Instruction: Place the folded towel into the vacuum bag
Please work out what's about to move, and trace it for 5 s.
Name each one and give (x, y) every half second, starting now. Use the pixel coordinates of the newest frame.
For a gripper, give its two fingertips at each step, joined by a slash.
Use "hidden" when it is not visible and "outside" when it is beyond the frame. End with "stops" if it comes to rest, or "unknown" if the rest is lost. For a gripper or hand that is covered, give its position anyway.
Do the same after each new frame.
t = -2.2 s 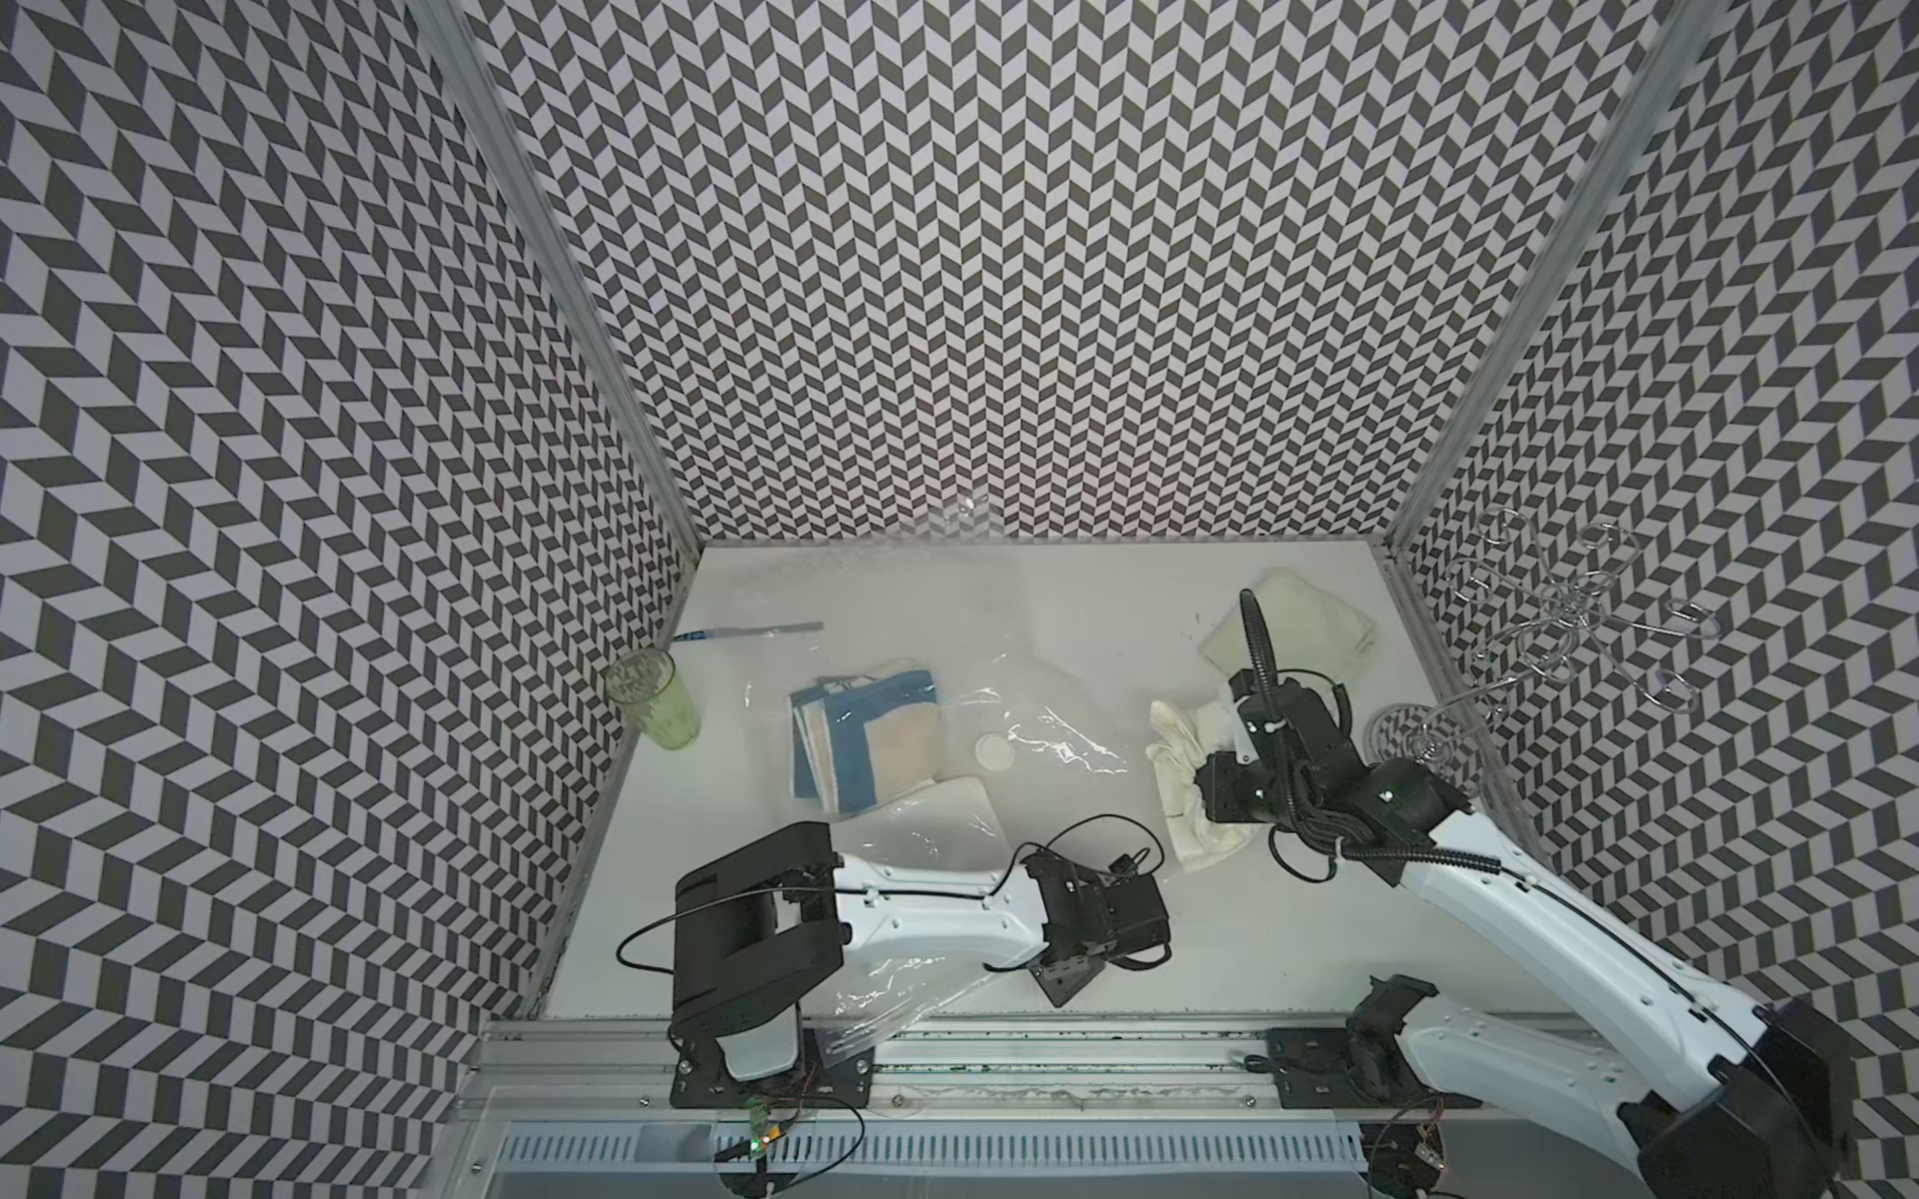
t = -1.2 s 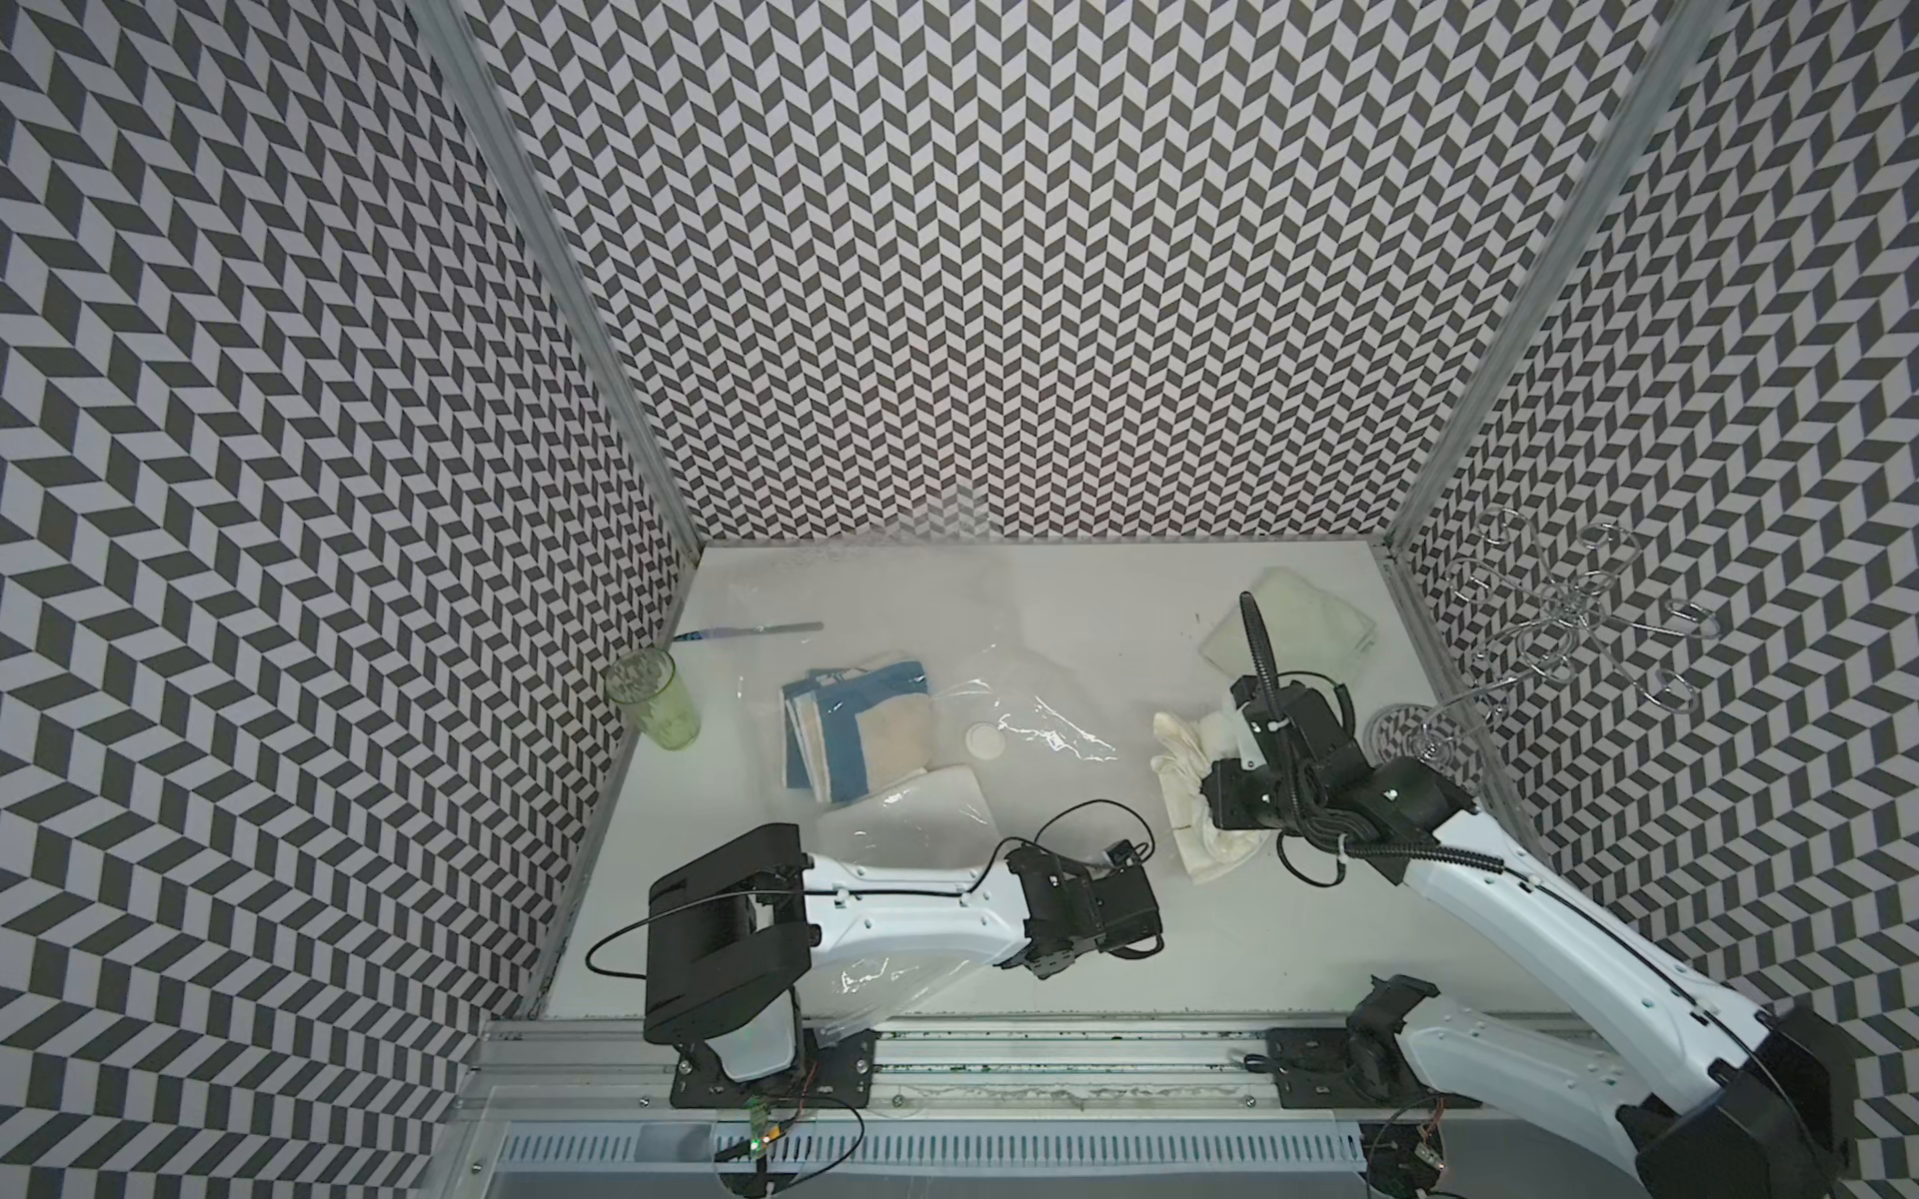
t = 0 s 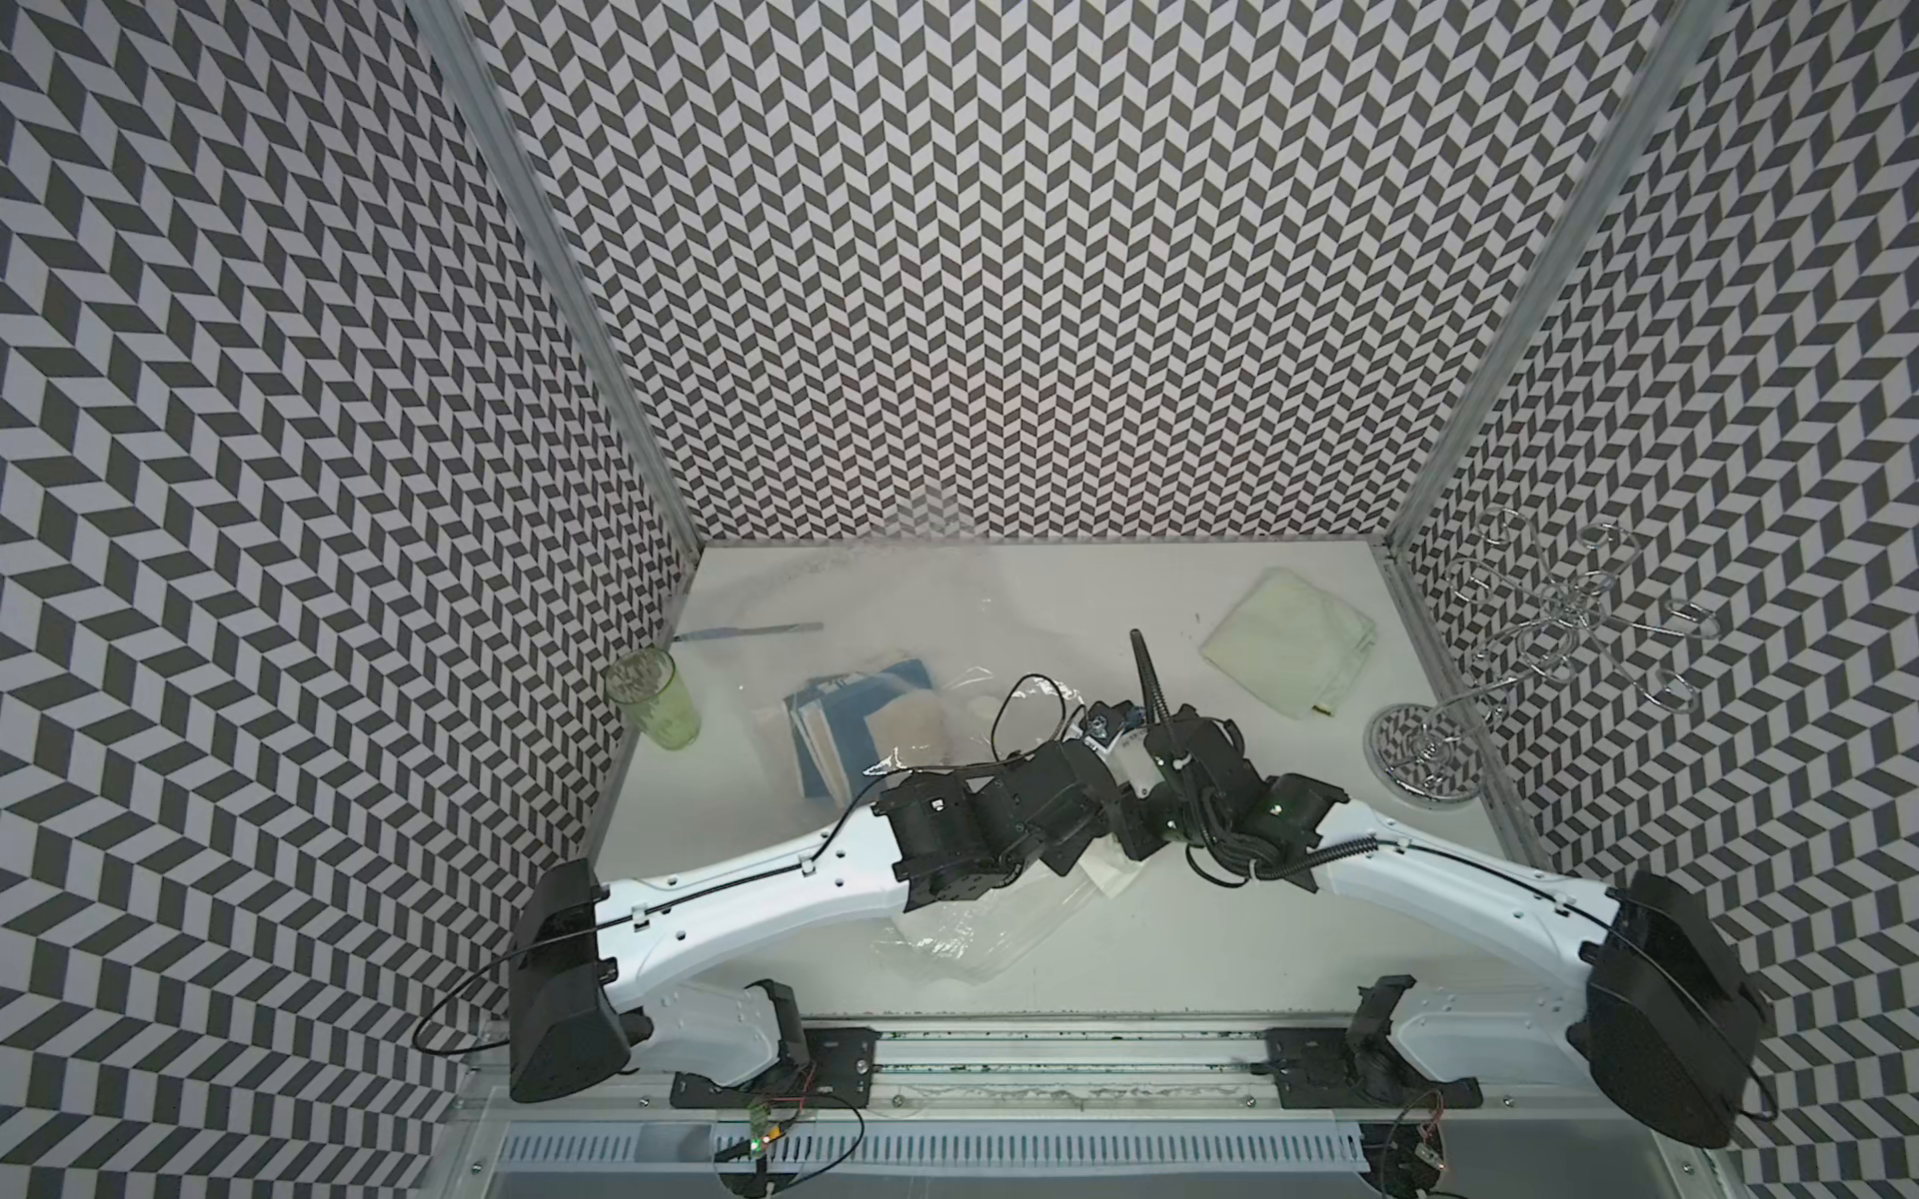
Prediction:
cream folded towel: (1116, 830) (1103, 815) (1106, 818) (1104, 816) (1103, 811) (1103, 806) (1102, 802) (1100, 800) (1094, 780) (1079, 740) (1069, 724)
white folded towel: (948, 836) (956, 839) (962, 839) (970, 842) (979, 842) (989, 842) (993, 842) (993, 842) (1006, 841) stops
robot's left gripper: (1070, 785)/(1071, 786) (1077, 798)/(1078, 799) (1087, 806)/(1088, 806) (1101, 812)/(1102, 812) (1113, 809)/(1114, 810) (1121, 803)/(1122, 804) (1124, 805)/(1125, 805) (1127, 808)/(1128, 809) (1147, 802)/(1148, 803) (1153, 774)/(1154, 775) (1147, 767)/(1149, 769)
robot's right gripper: (1096, 807)/(1104, 803) (1079, 797)/(1117, 778) (1133, 841)/(1181, 843) (1126, 852)/(1149, 873) (1098, 775)/(1105, 780) (1132, 837)/(1165, 863) (1125, 815)/(1154, 839) (1119, 818)/(1146, 841) (1107, 785)/(1113, 789) (1061, 732)/(1068, 735) (1057, 722)/(1084, 735)

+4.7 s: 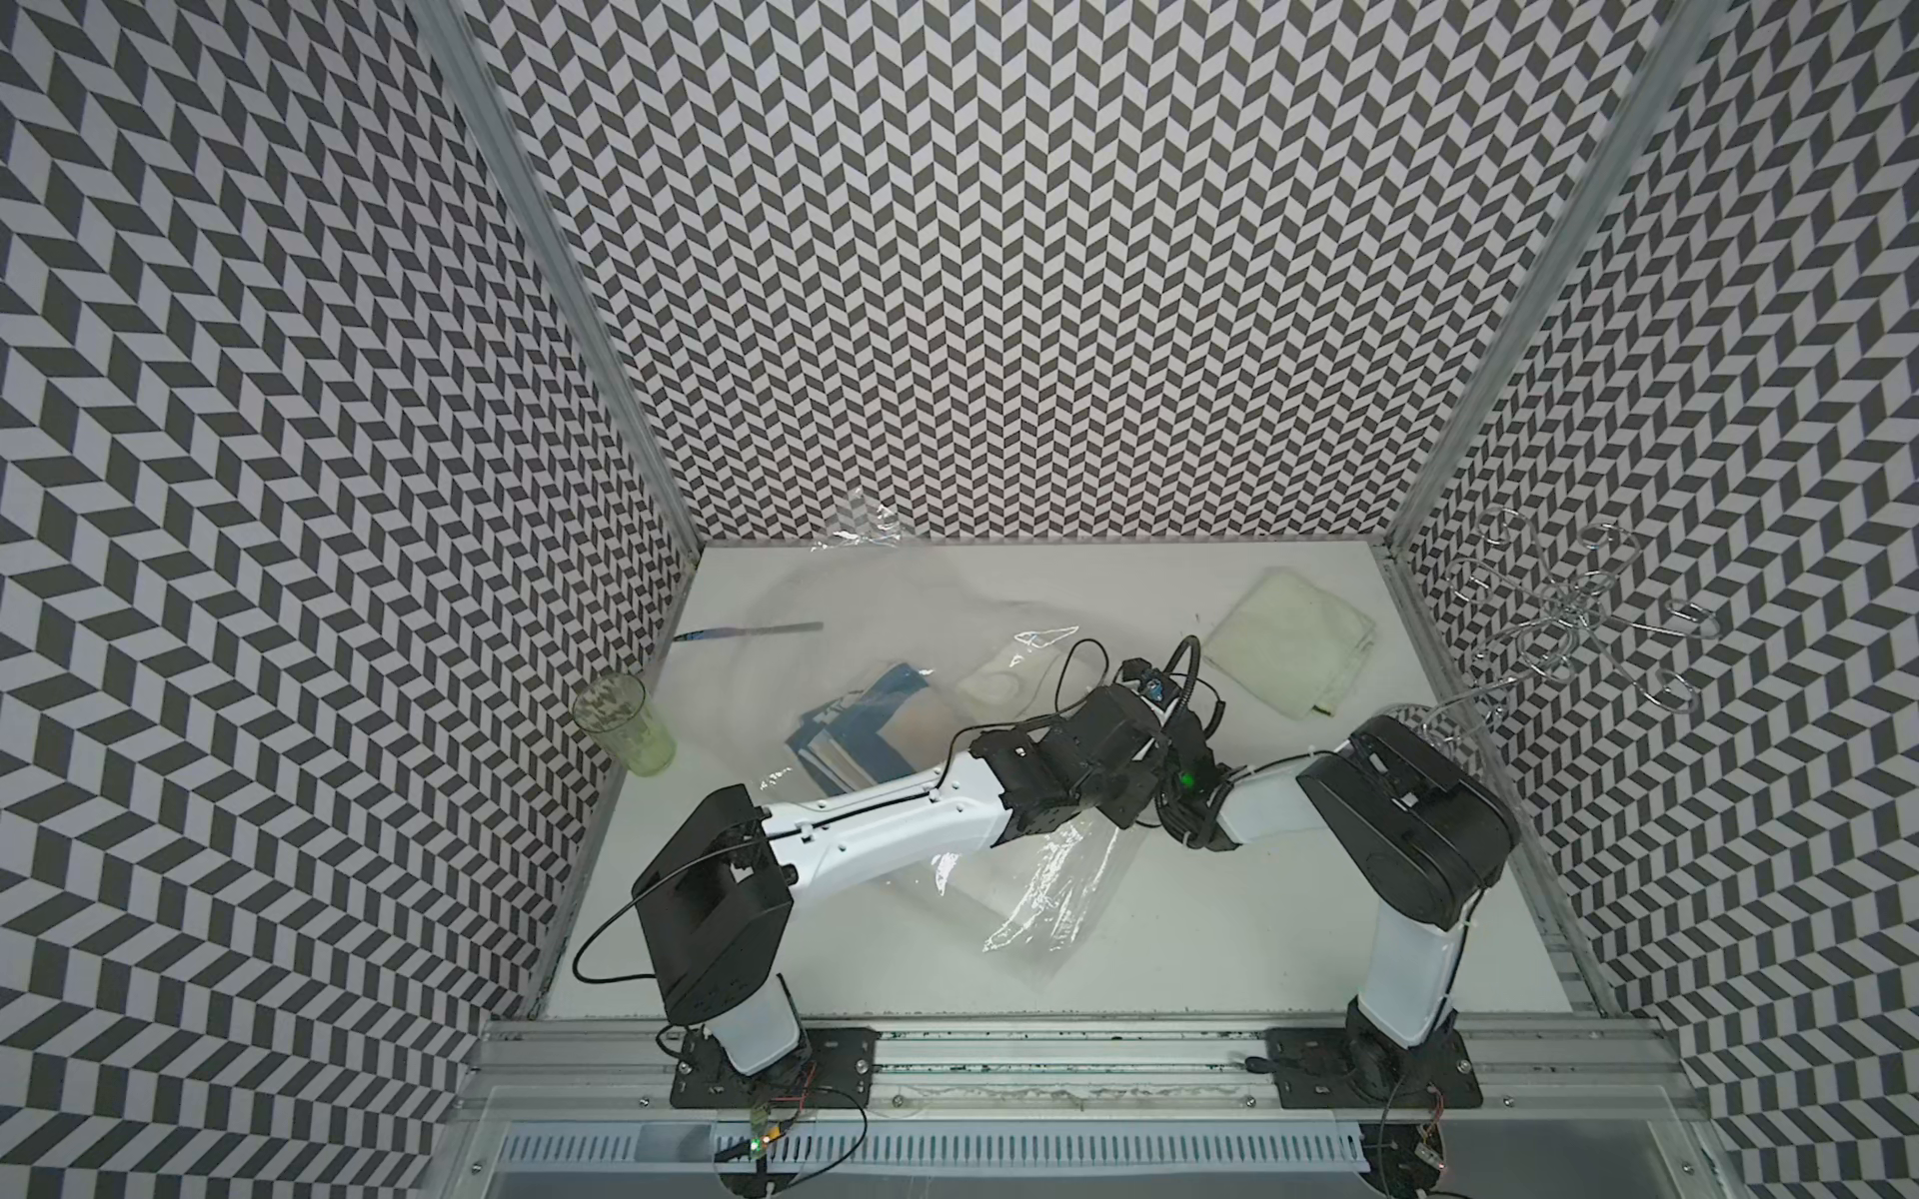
pale green folded towel: (1289, 641) (1289, 641) (1289, 641) (1289, 641) (1289, 641) (1288, 646) (1276, 659) (1252, 685) (1231, 715) (1222, 706) (1204, 726)
blue and beige folded towel: (875, 737) (887, 737) (891, 737) (891, 735) (911, 698) (917, 680) stops
white folded towel: (1007, 833) (1010, 838) (1011, 845) (1008, 852) (949, 842) (921, 836) stops
robot's left gripper: (1143, 765)/(1144, 766) (1158, 774)/(1178, 792) (1060, 744)/(1086, 755) (992, 786)/(1017, 788) (937, 757)/(960, 751) (960, 703)/(987, 700) (995, 719)/(1023, 720) (999, 719)/(1026, 720) (1066, 711)/(1094, 719) (1077, 725)/(1105, 735) (1074, 725)/(1102, 734)
robot's right gripper: (1053, 721)/(1064, 726) (1080, 748)/(1112, 764) (1188, 762)/(1222, 777) (1094, 716)/(1120, 716) (1009, 817)/(1033, 815) (1159, 643)/(1217, 655) (1200, 622)/(1247, 634) (1168, 699)/(1182, 699) (1220, 690)/(1284, 704) (1235, 696)/(1296, 717) (1245, 691)/(1257, 694)

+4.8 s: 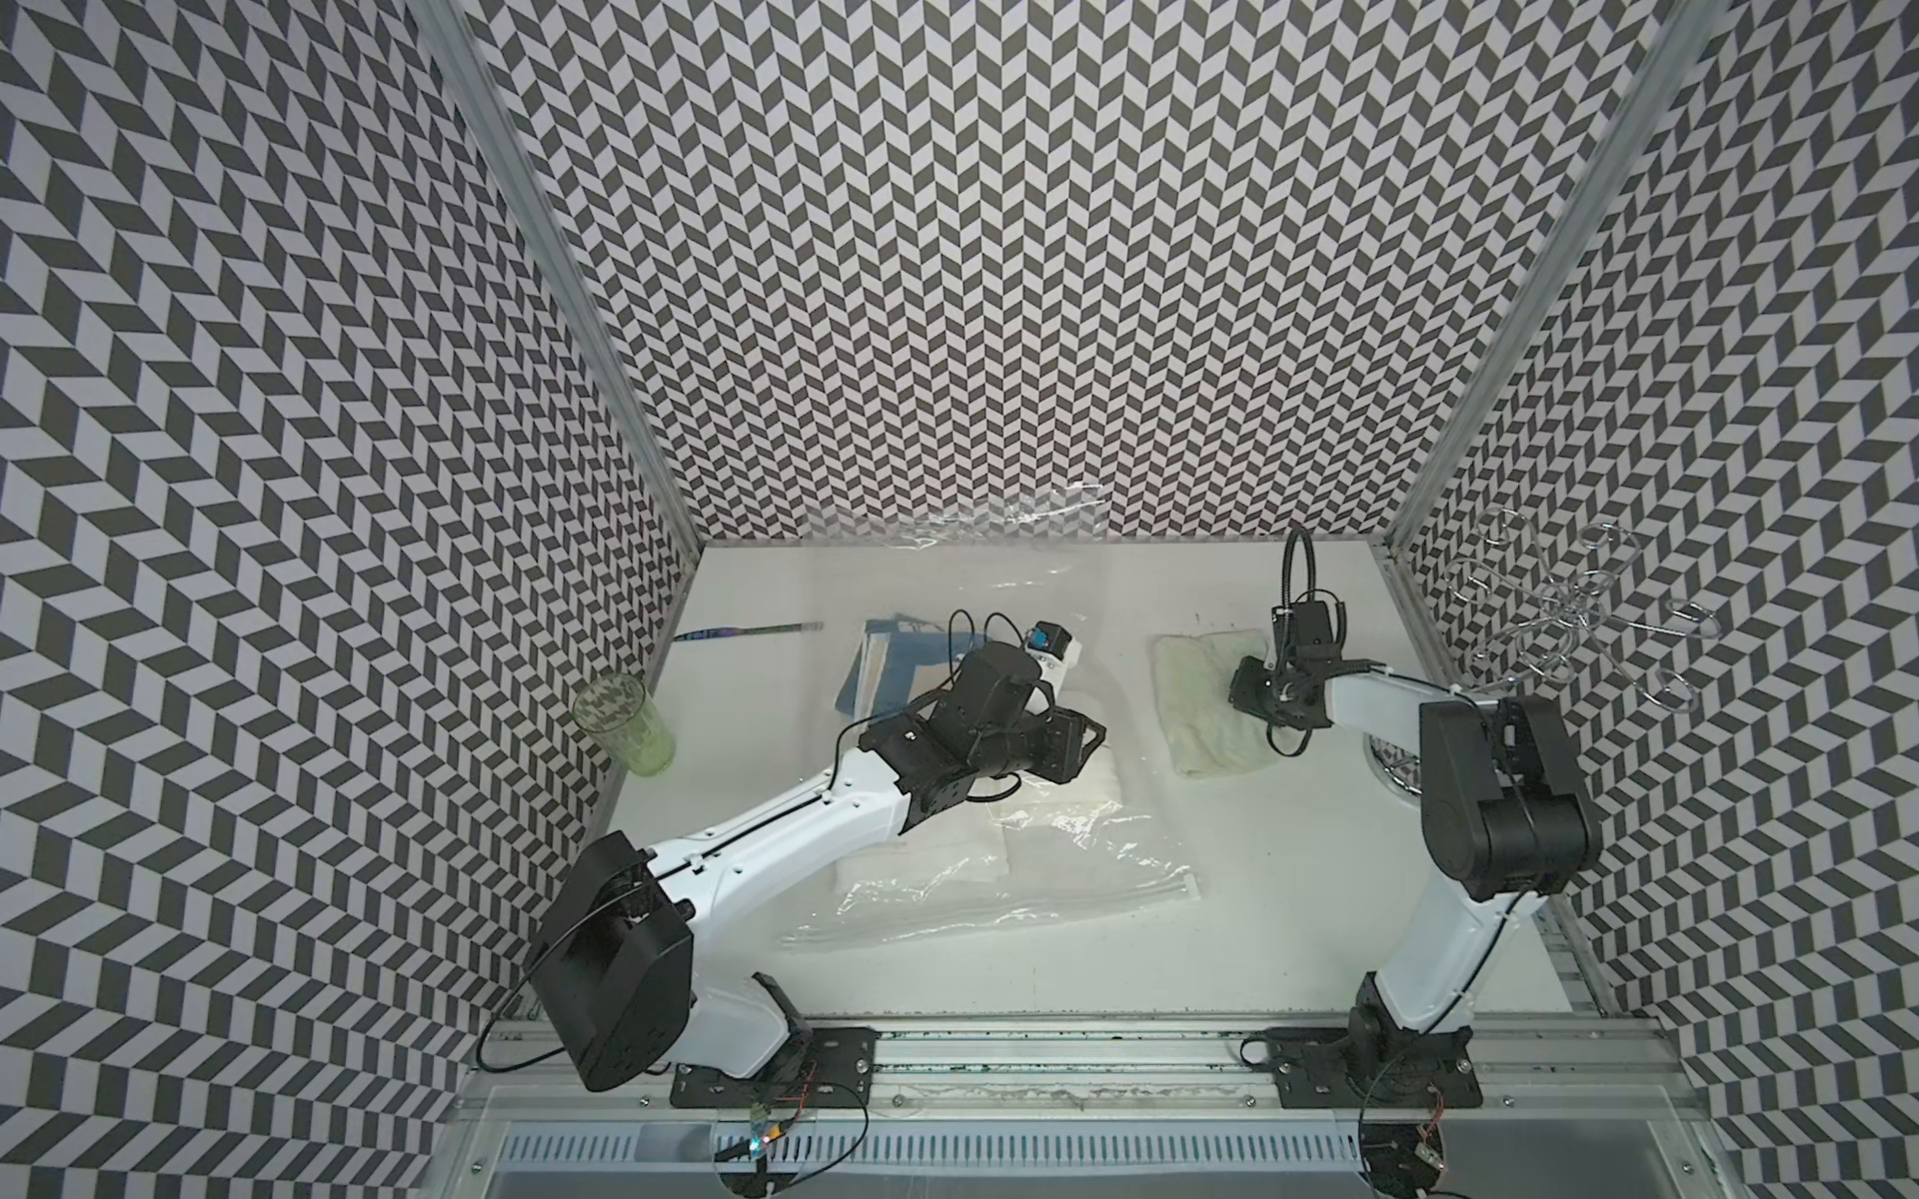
cream folded towel: (1052, 761) (1052, 760) (1052, 759) (1052, 755) (1045, 751) (1037, 749) (1030, 745) (1019, 734) (1046, 704) stops
pale green folded towel: (1217, 701) (1183, 763) (1148, 824) (1127, 860) (1113, 863) (1088, 869) (1066, 867) (1053, 847) (1131, 794) (1171, 789) (1211, 783)
white folded towel: (921, 836) (921, 836) (921, 836) (921, 836) (911, 831) (902, 827) (897, 824) (896, 820) (954, 815) stops
robot's left gripper: (1076, 724)/(1104, 734) (1051, 695)/(1079, 703) (1082, 737)/(1107, 743) (1097, 825)/(1099, 825) (1075, 824)/(1076, 824) (1042, 845)/(1044, 845) (1006, 866)/(1008, 866) (945, 797)/(948, 796) (977, 801)/(1006, 802) (1046, 844)/(1096, 884) (1023, 841)/(1062, 892)
robot's right gripper: (1239, 694)/(1255, 700) (1178, 647)/(1191, 648) (1122, 828)/(1164, 836) (1139, 831)/(1167, 833) (1105, 843)/(1115, 842) (1081, 842)/(1094, 842) (1006, 865)/(1063, 844) (1005, 867)/(1050, 841) (1114, 797)/(1142, 787) (1207, 740)/(1237, 738) (1217, 759)/(1246, 758)

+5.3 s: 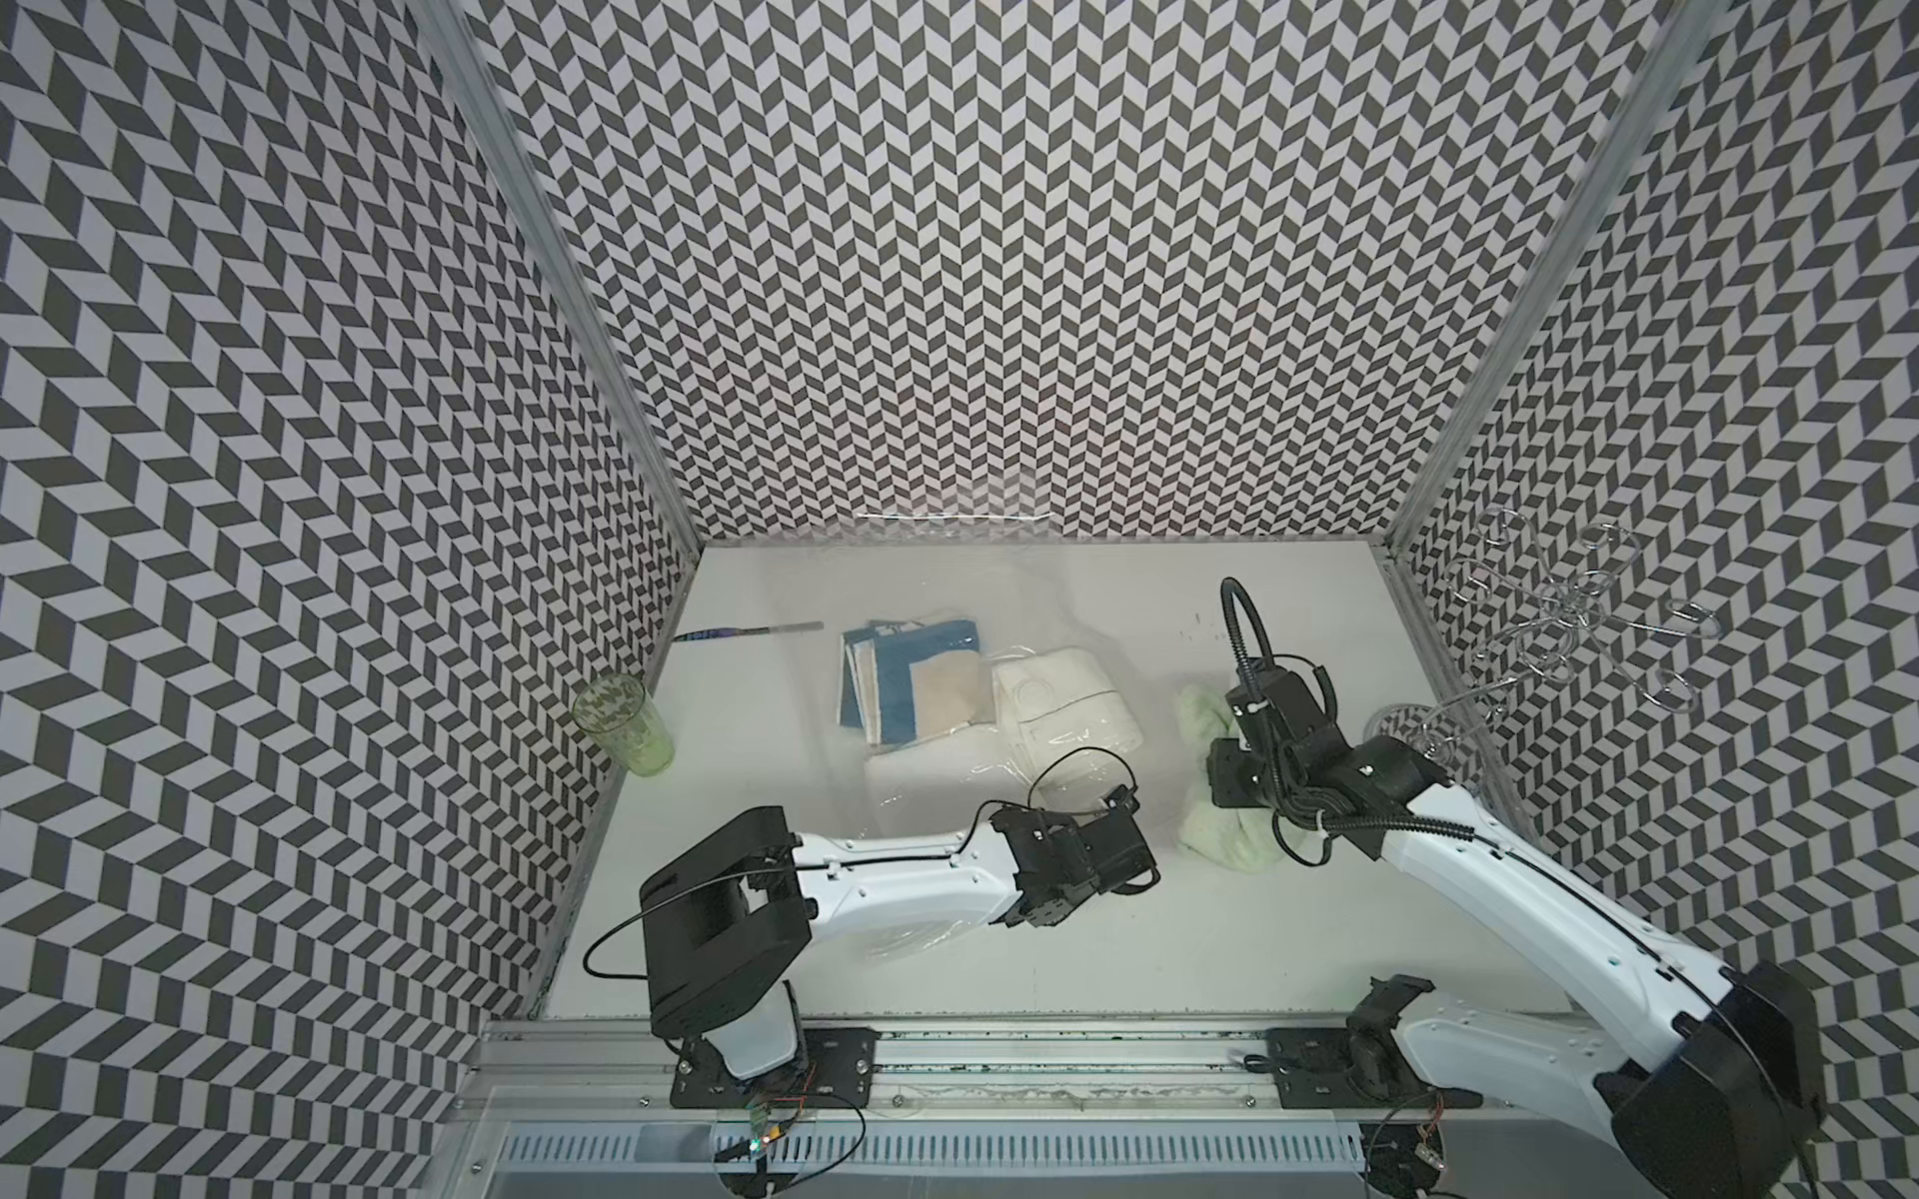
cream folded towel: (1064, 707) (1064, 707) (1064, 707) (1064, 707) (1064, 705) (1062, 704) (1061, 704) (1064, 704) (1069, 704) (1066, 673) (1037, 652)
pale green folded towel: (1235, 779) (1241, 827) (1241, 847) (1239, 848) (1160, 910) (1140, 864) (1133, 839) (1140, 839) (1150, 846) (1144, 791) (1120, 740)
white folded towel: (954, 809) (954, 809) (954, 809) (954, 809) (954, 809) (954, 809) (954, 809) (958, 812) (971, 820) (994, 824) (1007, 823)
robot's left gripper: (1030, 829)/(1056, 863) (1040, 821)/(1047, 829) (1049, 837)/(1086, 882) (1041, 838)/(1055, 856) (1053, 750)/(1055, 750) (1061, 749)/(1063, 750) (1059, 768)/(1061, 769) (1072, 779)/(1073, 780) (1102, 801)/(1104, 802) (1115, 805)/(1117, 806) (1129, 797)/(1130, 798)
robot's right gripper: (1213, 763)/(1242, 763) (1214, 816)/(1242, 817) (1210, 840)/(1237, 841) (1207, 838)/(1234, 839) (1129, 905)/(1152, 892) (1095, 843)/(1118, 829) (1089, 830)/(1138, 799) (1142, 859)/(1200, 863) (1144, 874)/(1164, 902) (1168, 805)/(1170, 811) (1135, 754)/(1140, 757)

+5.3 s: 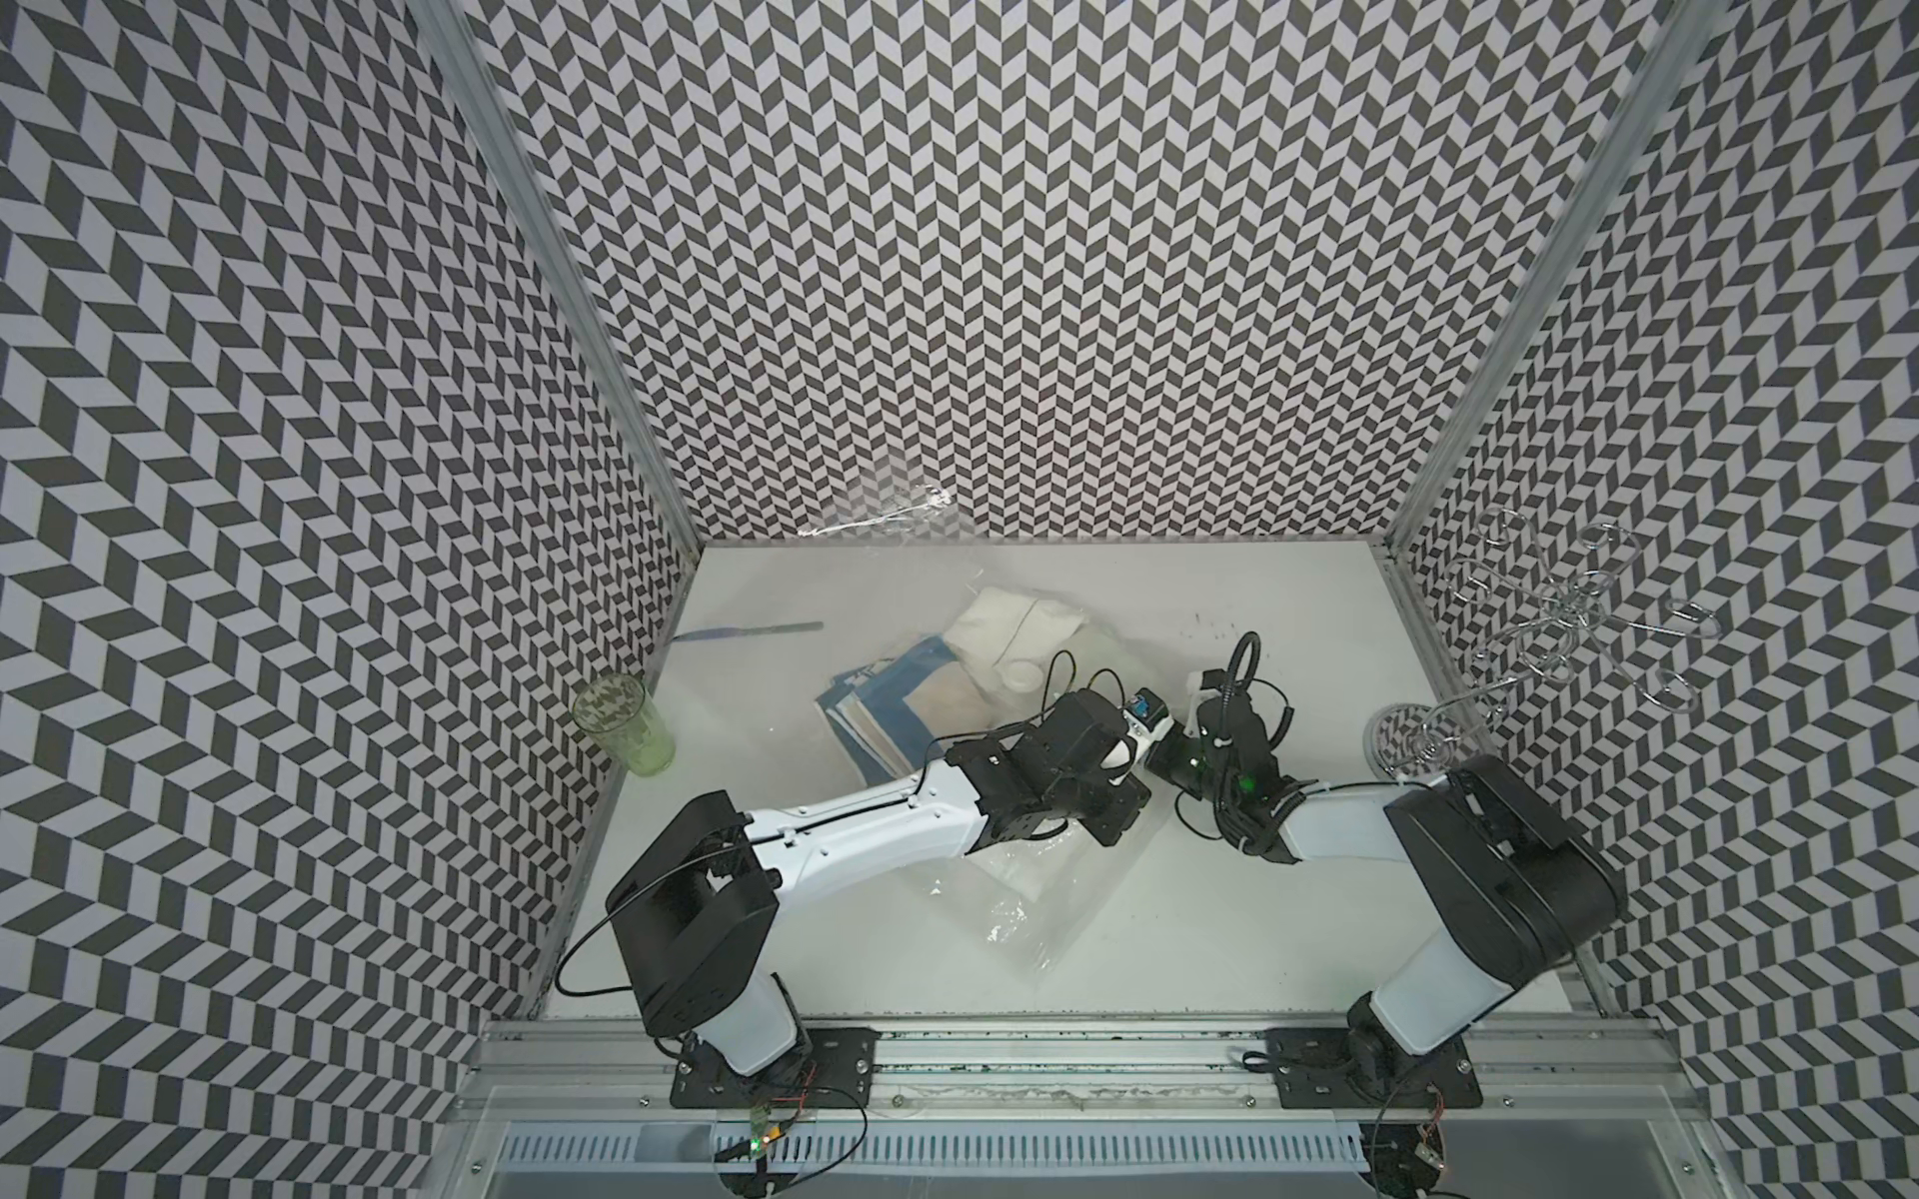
cream folded towel: (1016, 641) (1014, 641) (1013, 641) (1013, 641) (1013, 640) (1015, 638) (1017, 636) (1019, 631) (1043, 622) stops
pale green folded towel: (1103, 713) (1103, 708) (1103, 707) (1103, 707) (1109, 704) (1115, 701) (1120, 699) (1121, 694) (1152, 677) stops
clear plastic vacuum bag: (978, 722) (978, 725) (978, 725) (978, 725) (978, 724) (978, 722) (978, 720) (976, 715) (1010, 706) stops
blue and beige folded towel: (908, 710) (908, 710) (908, 710) (908, 710) (908, 712) (911, 713) (914, 713) (919, 709) (956, 702) stops
white folded towel: (1013, 821) (1018, 819) (1021, 818) (1022, 818) (1024, 817) (1027, 812) (1029, 807) (1030, 797) (1079, 779) stops
robot's left gripper: (1142, 791)/(1143, 792) (1118, 780)/(1141, 796) (1077, 793)/(1100, 802) (1022, 851)/(1045, 854) (1024, 846)/(1060, 859) (1086, 901)/(1131, 951) (1068, 930)/(1098, 967) (1067, 931)/(1074, 939) (1103, 792)/(1164, 836) (1130, 825)/(1191, 866) (1062, 810)/(1117, 828)
robot's right gripper: (1130, 726)/(1137, 731) (1163, 742)/(1204, 763) (1231, 654)/(1284, 685) (1202, 720)/(1243, 744) (1222, 696)/(1225, 698) (1236, 684)/(1237, 685) (1241, 673)/(1242, 674) (1237, 663)/(1238, 664) (1220, 544)/(1220, 546) (1221, 598)/(1235, 620) (1207, 787)/(1246, 822)

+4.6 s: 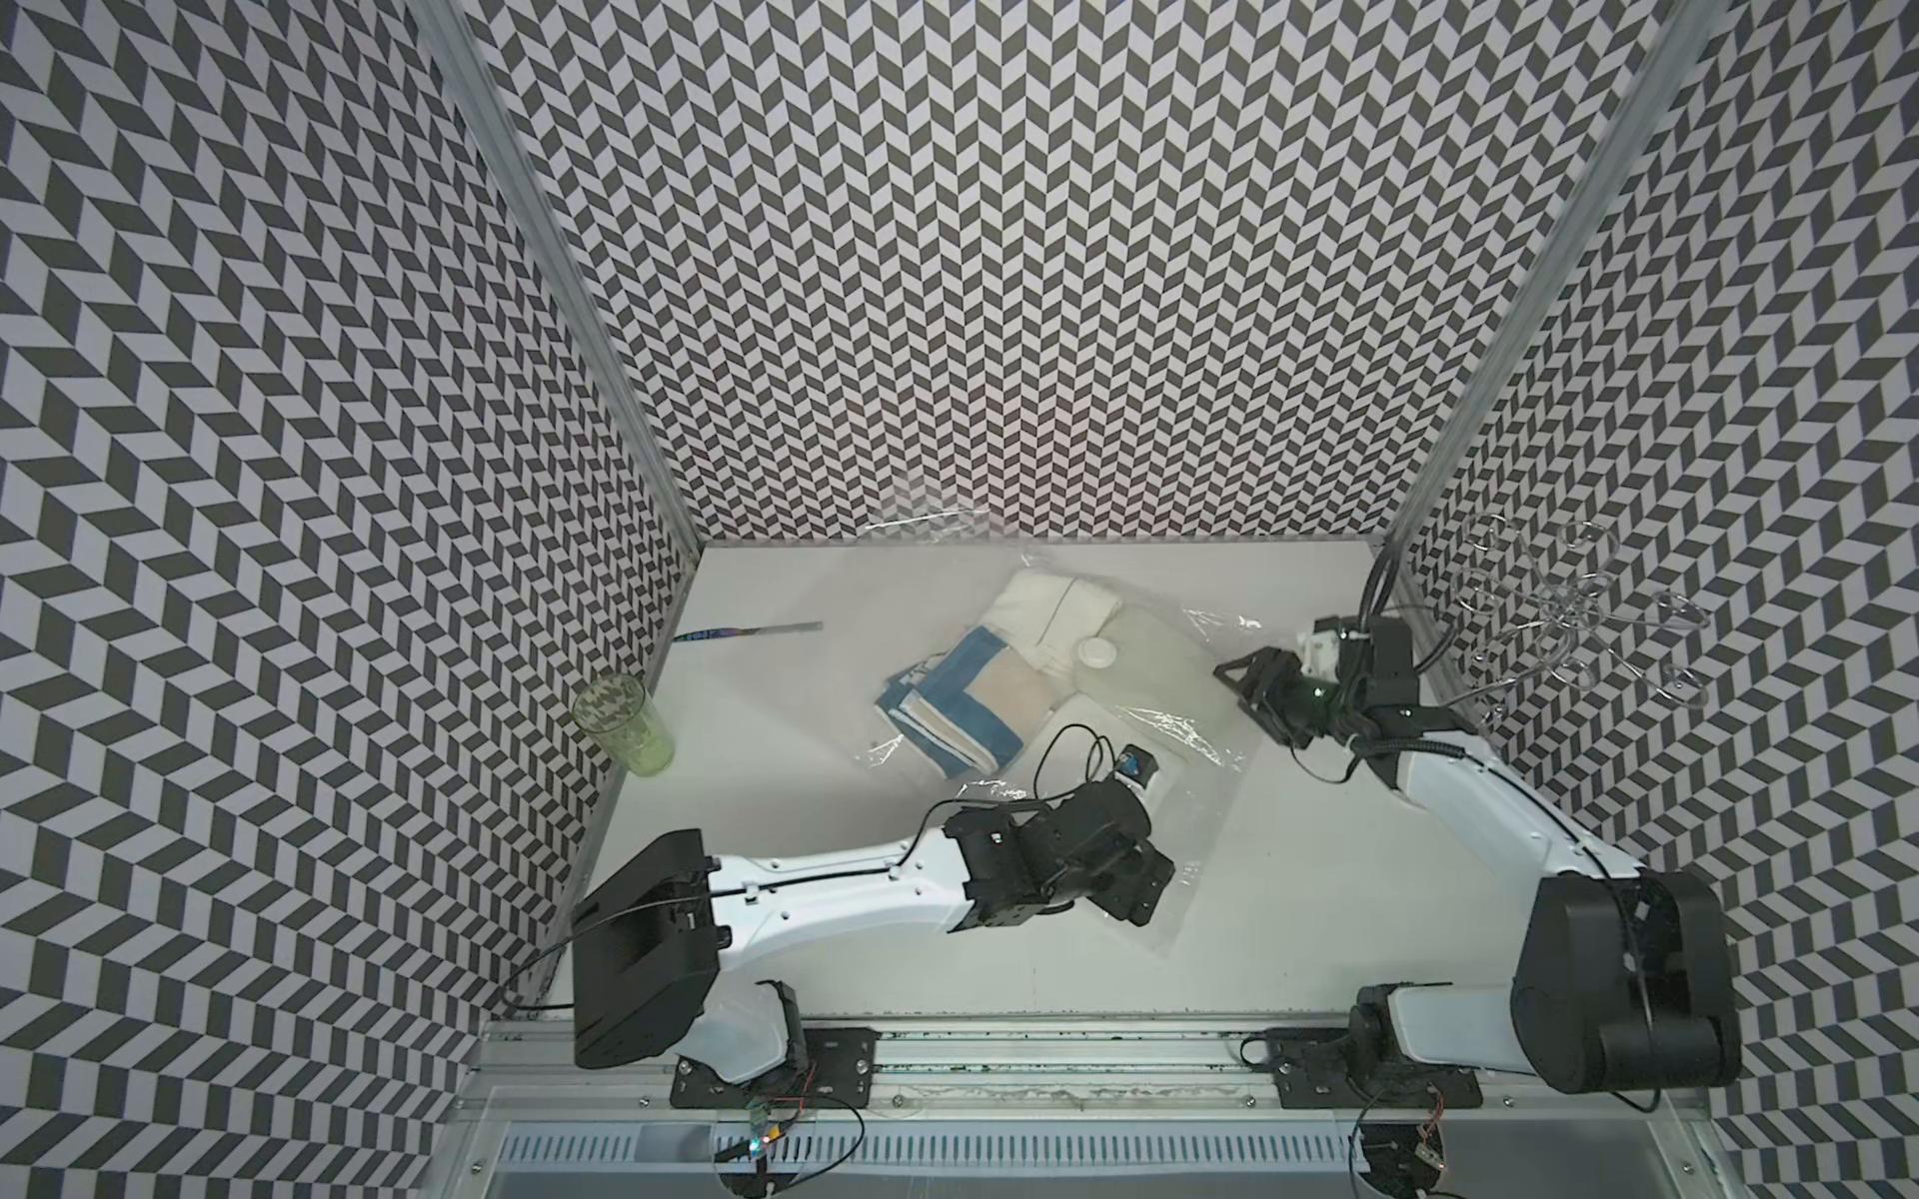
cream folded towel: (1050, 620) (1050, 620) (1048, 617) (1046, 615) (1046, 618) (1046, 620) (1046, 620) (1046, 620) (1064, 644) (1076, 663) (1076, 665)
pale green folded towel: (1160, 674) (1160, 674) (1159, 669) (1157, 667) (1157, 673) (1157, 677) (1157, 677) (1156, 679) (1160, 711) (1165, 739) (1166, 746)
robot's left gripper: (1108, 831)/(1168, 868) (1065, 811)/(1119, 829) (1064, 805)/(1117, 827) (1159, 818)/(1216, 870) (1139, 857)/(1191, 922) (1128, 903)/(1150, 986) (1129, 871)/(1149, 936) (1152, 880)/(1152, 883) (1116, 803)/(1117, 805) (1066, 788)/(1068, 790) (1057, 789)/(1057, 791)
robot's right gripper: (1214, 669)/(1237, 699) (1205, 776)/(1242, 808) (1211, 779)/(1217, 786) (1204, 720)/(1204, 722) (1209, 753)/(1210, 754) (1215, 743)/(1216, 745) (1214, 742)/(1215, 744) (1212, 738)/(1214, 740) (1248, 702)/(1272, 735) (1282, 700)/(1312, 746) (1299, 741)/(1325, 789)

